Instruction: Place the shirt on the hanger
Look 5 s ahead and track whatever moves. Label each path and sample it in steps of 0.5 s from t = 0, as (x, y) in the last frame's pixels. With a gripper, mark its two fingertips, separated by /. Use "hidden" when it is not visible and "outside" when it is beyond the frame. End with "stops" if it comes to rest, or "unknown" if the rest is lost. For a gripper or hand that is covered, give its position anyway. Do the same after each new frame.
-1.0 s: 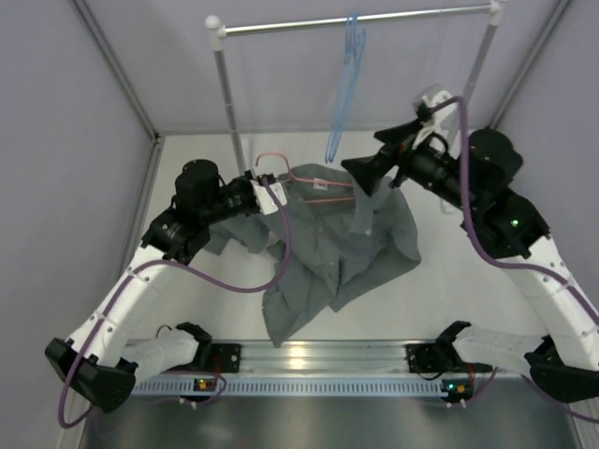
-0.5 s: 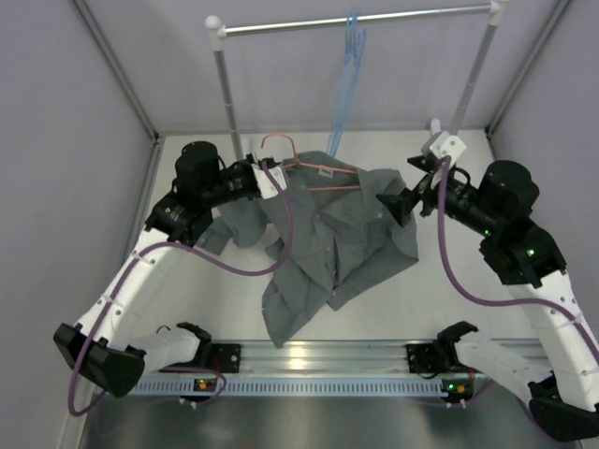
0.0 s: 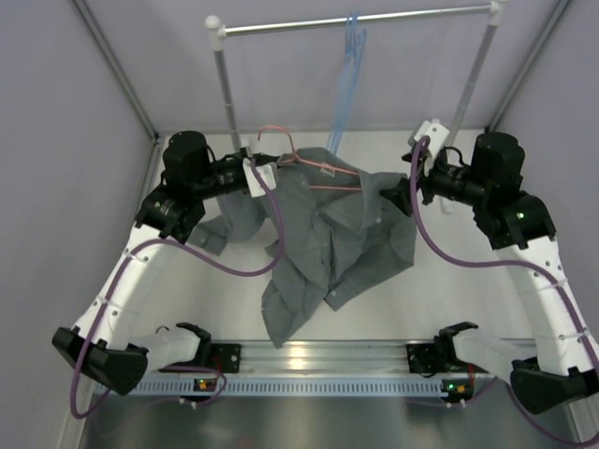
grey button-up shirt: (314, 234) (312, 232) (312, 234) (313, 228) (324, 221) (345, 248) (385, 227) (409, 188) (416, 136) (420, 138) (422, 143)
pink hanger: (300, 172) (304, 175) (309, 176) (312, 157) (346, 154) (383, 193) (449, 173) (467, 128) (456, 57) (451, 58) (448, 70)
robot's left gripper: (285, 159)/(286, 160) (291, 162)/(292, 163) (296, 165)/(297, 167) (288, 144)/(304, 180) (189, 111)/(234, 121) (176, 114)/(223, 117) (186, 120)/(230, 124) (190, 122)/(234, 128) (190, 126)/(234, 132) stops
robot's right gripper: (381, 191)/(401, 159) (349, 198)/(356, 179) (333, 192)/(333, 191) (335, 178)/(336, 177) (370, 181)/(371, 181) (398, 221)/(399, 220) (445, 206)/(446, 206) (447, 165)/(447, 165) (455, 76)/(456, 76) (447, 88)/(448, 88) (435, 119)/(445, 118)

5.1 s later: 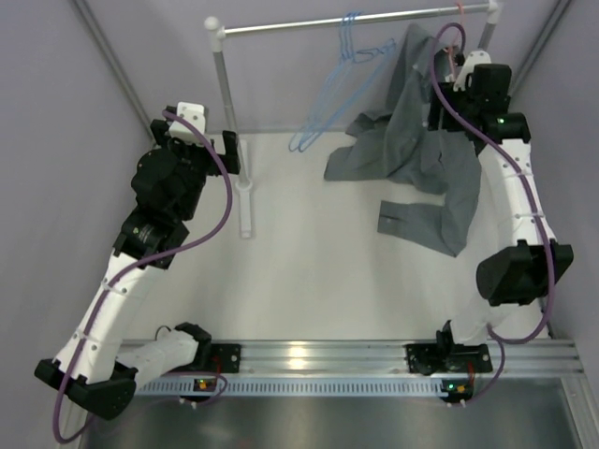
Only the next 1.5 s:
robot's left gripper: (192, 129)/(235, 135) (199, 131)/(241, 137) (216, 181)/(252, 183) (223, 185)/(258, 189)
robot's right gripper: (429, 118)/(458, 116) (459, 101)/(510, 93) (418, 184)/(453, 178) (409, 192)/(442, 186)

